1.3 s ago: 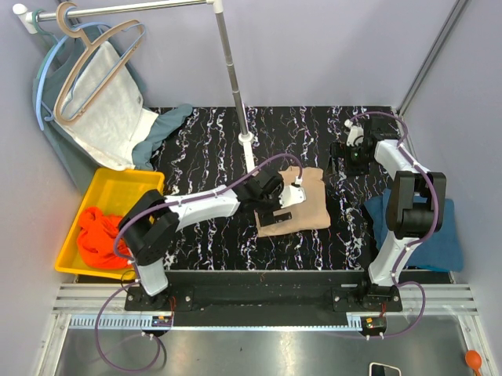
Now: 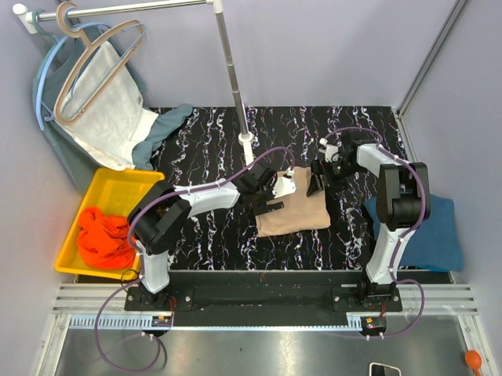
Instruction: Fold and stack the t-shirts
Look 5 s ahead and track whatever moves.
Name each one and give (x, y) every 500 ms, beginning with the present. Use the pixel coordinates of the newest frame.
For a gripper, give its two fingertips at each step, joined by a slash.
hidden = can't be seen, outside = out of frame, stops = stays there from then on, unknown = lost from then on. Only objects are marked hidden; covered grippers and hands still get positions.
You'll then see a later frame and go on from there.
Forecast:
folded tan t-shirt: (293, 202) (291, 204) (287, 207) (304, 209) (341, 206) (391, 207) (410, 220) (417, 223) (420, 224) stops
robot's left gripper: (258, 183)/(265, 207) (257, 184)/(264, 208) (255, 185)/(262, 209) (254, 174)/(261, 198) (235, 149)/(247, 174) (233, 153)/(245, 177) (234, 152)/(245, 177) (233, 156)/(244, 181) (233, 158)/(244, 183) (232, 157)/(244, 182) (209, 139)/(233, 158)
robot's right gripper: (308, 195)/(324, 195) (294, 199)/(310, 196) (298, 207)/(302, 206) (313, 204)/(313, 204) (350, 199)/(351, 198) (408, 201)/(409, 201) (437, 220)/(437, 220) (437, 225)/(437, 225) (434, 220)/(461, 209) (433, 200)/(467, 193) (378, 165)/(407, 163)

